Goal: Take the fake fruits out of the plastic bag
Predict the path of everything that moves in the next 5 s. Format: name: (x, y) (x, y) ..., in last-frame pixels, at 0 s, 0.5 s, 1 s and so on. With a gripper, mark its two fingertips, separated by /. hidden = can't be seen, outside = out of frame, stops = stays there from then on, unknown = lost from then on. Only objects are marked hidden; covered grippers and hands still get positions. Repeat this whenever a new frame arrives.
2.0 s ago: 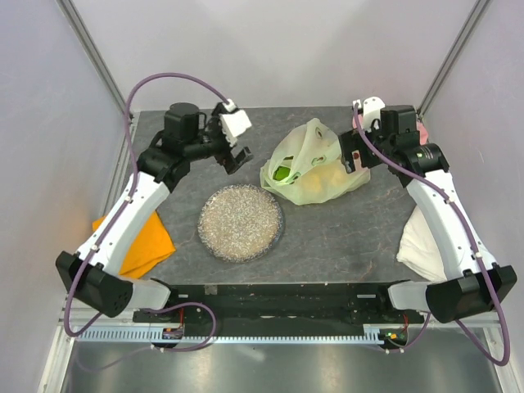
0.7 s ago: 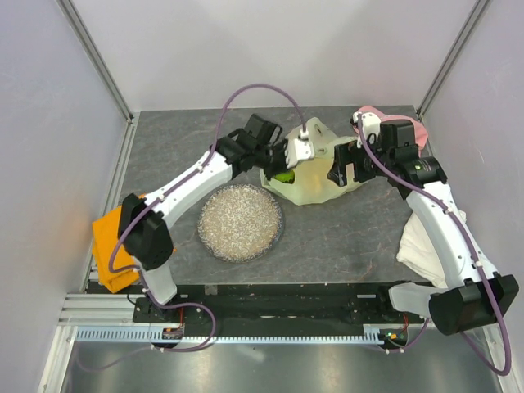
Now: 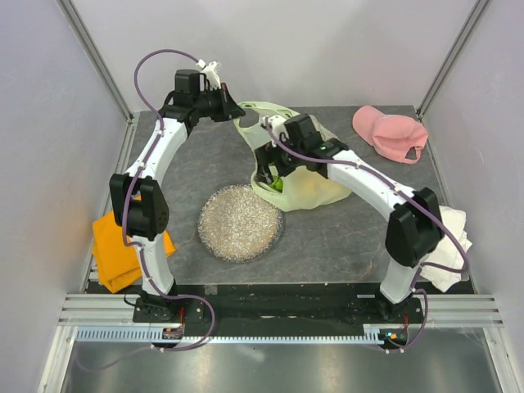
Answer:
pale green plastic bag: (299, 161) (298, 160) (297, 160) (263, 144) (245, 135) (239, 151) stops
yellow banana bunch: hidden hidden hidden hidden (262, 157) (253, 159) (254, 158) hidden (252, 156) (252, 155) (244, 154)
small green watermelon: (275, 181) (274, 188) (274, 189) (241, 162) (213, 134) (215, 151) (216, 148) (210, 159) (208, 163) (209, 166) (211, 167)
round yellow citrus fruit: hidden hidden hidden (251, 159) (237, 158) (231, 165) (231, 165) (230, 165) (231, 165) stops
red dragon fruit: hidden (347, 166) (347, 166) (309, 164) hidden hidden hidden hidden hidden hidden hidden
dark purple grapes: hidden hidden hidden hidden (226, 125) hidden hidden (216, 134) hidden hidden (224, 138)
robot's left gripper: (245, 113)/(245, 113) (240, 108)/(240, 108) (238, 107)/(238, 107) (207, 90)/(207, 90) (181, 93)/(181, 93) (189, 155)/(189, 155) (186, 155)/(191, 153) (187, 137)/(187, 137) (191, 137)/(191, 137) (192, 137)/(192, 137) (191, 133)/(192, 132)
robot's right gripper: (258, 178)/(276, 167) (249, 179)/(266, 161) (258, 195)/(267, 179) (264, 121)/(264, 121) (299, 89)/(299, 89) (303, 185)/(306, 177) (259, 140)/(265, 119) (241, 175)/(244, 165) (257, 151)/(262, 142) (262, 157)/(264, 151) (250, 149)/(253, 142)

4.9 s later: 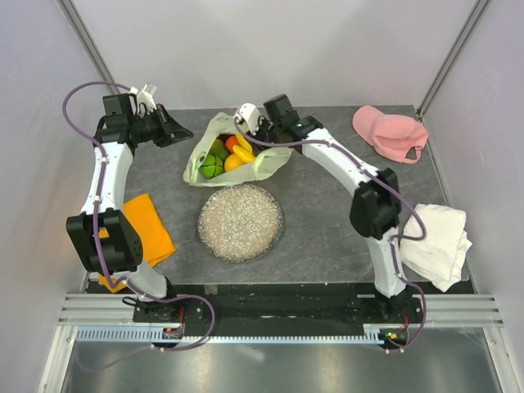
yellow banana bunch: (245, 150) (238, 172) (204, 188) (223, 223) (231, 231) (226, 224) (217, 229) (214, 234) (214, 229) stops
robot's left gripper: (192, 135)/(192, 134) (190, 130)/(192, 129) (175, 116)/(181, 115) (161, 114)/(172, 114) (165, 125)/(176, 124) (166, 128)/(177, 128) (167, 130)/(177, 129) (168, 134)/(178, 133) (166, 130)/(178, 128) (181, 164)/(201, 172) (194, 178)/(213, 190)
robot's right gripper: (254, 153)/(257, 147) (244, 175)/(247, 169) (210, 193)/(211, 184) (226, 231)/(227, 225) (228, 234)/(232, 229) (215, 213)/(222, 211) (210, 219)/(217, 219) (205, 223)/(221, 224) (204, 199)/(229, 196) (233, 172)/(248, 153) (246, 175)/(259, 160)

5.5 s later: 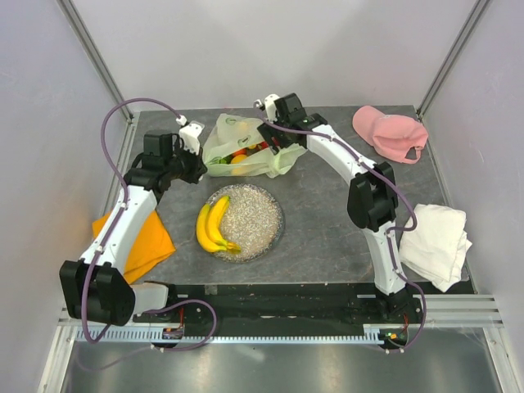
pale green plastic bag: (251, 148) (251, 149) (249, 149) (252, 150) (253, 150) (251, 149) (256, 147) (257, 147) (259, 147) (264, 148) (273, 149)
yellow bell pepper: (251, 143) (251, 140) (252, 138) (252, 137) (251, 136) (247, 135) (251, 135) (260, 140) (260, 141) (261, 142) (263, 146)
small green watermelon: (219, 164) (221, 167) (221, 169) (221, 170) (221, 169) (224, 168) (229, 168) (233, 167) (234, 167) (236, 166) (243, 168)
round yellow citrus fruit: (239, 163) (241, 163) (241, 163) (242, 163) (243, 163) (244, 162) (249, 161) (253, 158) (254, 159) (255, 160) (260, 164)
red dragon fruit: (265, 144) (264, 141) (264, 140) (265, 143) (266, 144) (265, 139) (271, 138) (269, 130) (271, 129) hidden hidden
robot's left gripper: (206, 169)/(206, 169) (219, 164)/(219, 164) (221, 163)/(221, 163) (221, 160)/(221, 160) (223, 152)/(223, 152) (224, 153)/(224, 153) (226, 154)/(226, 154) (226, 154)/(226, 154) (227, 152)/(227, 152) (229, 150)/(229, 150) (240, 158)/(240, 158)
robot's right gripper: (272, 148)/(288, 135) (262, 143)/(280, 133) (255, 133)/(272, 127) (313, 124)/(332, 118) (260, 139)/(267, 134) (255, 139)/(272, 128) (268, 138)/(287, 124) (276, 129)/(281, 124) (281, 126)/(282, 124) (284, 153)/(290, 148) (318, 170)/(325, 165)

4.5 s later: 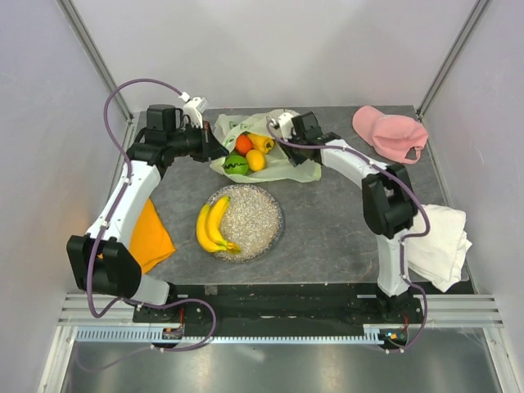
yellow bell pepper: (261, 142) (263, 147) (261, 145) (261, 142) (258, 140) (270, 131) (266, 190) (248, 188) (241, 189) (241, 194) (242, 194)
small green watermelon: (236, 165) (244, 169) (243, 169) (243, 169) (246, 169) (246, 169) (246, 170) hidden hidden hidden (244, 166)
robot's left gripper: (229, 152)/(229, 152) (241, 158)/(241, 158) (236, 157)/(236, 157) (234, 159)/(234, 159) (234, 158)/(234, 158) (234, 154)/(234, 154) (233, 152)/(233, 152) (224, 146)/(224, 146) (222, 145)/(222, 145) (223, 142)/(223, 142) (223, 141)/(223, 141)
robot's right gripper: (291, 159)/(296, 155) (311, 169)/(319, 163) (266, 159)/(278, 150) (256, 145)/(274, 135) (260, 147)/(272, 141) (271, 141)/(286, 131) (268, 205)/(275, 189) (250, 201)/(255, 186) (245, 195)/(249, 179) (244, 201)/(250, 181) (270, 134)/(282, 117)

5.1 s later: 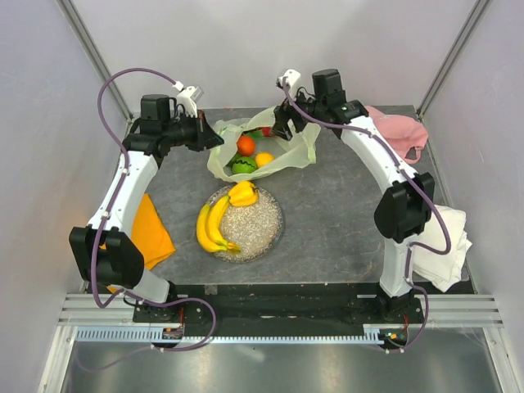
pale green plastic bag: (263, 146) (260, 148) (258, 146) (259, 143) (261, 145) (274, 144) (289, 143) stops
small green watermelon: (244, 166) (244, 166) (245, 166) (248, 164) (249, 164) (262, 163) (277, 162) stops
red-orange tangerine: (246, 145) (246, 145) (246, 145) (248, 144) (249, 143) (260, 145) (273, 147) stops
round yellow citrus fruit: (264, 160) (264, 160) (263, 158) (265, 156) (267, 156) (281, 156) (296, 156) stops
red dragon fruit: (267, 131) (267, 131) (267, 128) (266, 125) (270, 127) (285, 131) (301, 136) (302, 136) (300, 135) (303, 135) (304, 137)
green-orange mango: (233, 159) (233, 159) (234, 159) (237, 158) (237, 158) (249, 158) (261, 158) stops
dark purple grapes: hidden hidden (251, 129) (251, 128) hidden hidden (273, 136) stops
robot's left gripper: (223, 141)/(223, 141) (227, 138)/(227, 138) (228, 138)/(228, 138) (228, 138)/(228, 138) (228, 139)/(228, 139) (246, 145)/(246, 145) (247, 140)/(247, 140) (247, 140)/(247, 140) (245, 136)/(245, 136) stops
robot's right gripper: (270, 133)/(281, 118) (267, 148)/(280, 137) (268, 123)/(288, 115) (272, 124)/(284, 120) (287, 129)/(287, 129) (327, 118)/(334, 116) (278, 141)/(283, 134) (281, 132)/(285, 125) (290, 127)/(303, 114) (287, 130)/(293, 119) (285, 144)/(290, 128)

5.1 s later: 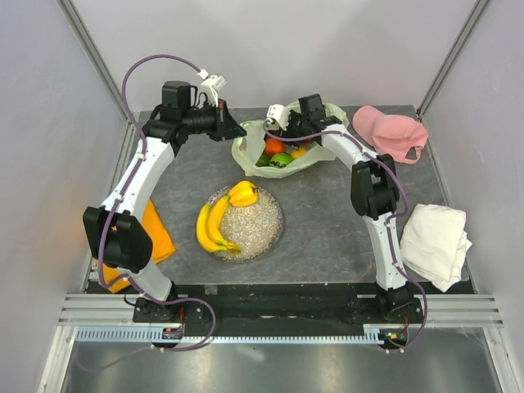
pale green plastic bag: (288, 141) (286, 139) (284, 141) (286, 149) (283, 157) (292, 157) (301, 148) (302, 162) (306, 160) stops
small green watermelon: (281, 162) (280, 162) (280, 163) (276, 177) (266, 186) (272, 181) (284, 169) (272, 170) (275, 171) stops
red-orange tangerine: (274, 147) (275, 147) (275, 148) (283, 163) (273, 175) (281, 173) (291, 157) (287, 157) hidden hidden hidden
round yellow citrus fruit: (299, 154) (298, 154) (298, 155) (303, 177) hidden hidden hidden (294, 176) (296, 180) stops
red dragon fruit: (304, 138) (303, 136) (300, 139) (301, 139) (287, 160) (296, 162) (308, 154) (317, 167) (319, 171) stops
green-orange mango: (263, 159) (263, 159) (263, 161) (265, 164) (257, 169) (272, 158) (278, 145) (274, 152) stops
dark purple grapes: (272, 134) (272, 135) (273, 135) (279, 149) (264, 160) hidden (293, 136) hidden hidden hidden hidden
robot's left gripper: (246, 133)/(246, 133) (246, 133)/(246, 133) (246, 134)/(246, 134) (247, 126)/(247, 126) (252, 107)/(252, 107) (264, 81)/(264, 81) (276, 95)/(276, 95) (277, 115)/(277, 115) (277, 119)/(277, 119) stops
robot's right gripper: (285, 143)/(290, 127) (284, 133)/(290, 117) (287, 125)/(287, 125) (293, 124)/(293, 124) (285, 147)/(285, 147) (296, 147)/(296, 147) (306, 150)/(306, 149) (312, 171)/(317, 157) (283, 171)/(286, 156) (288, 172)/(293, 160) (300, 169)/(305, 158)

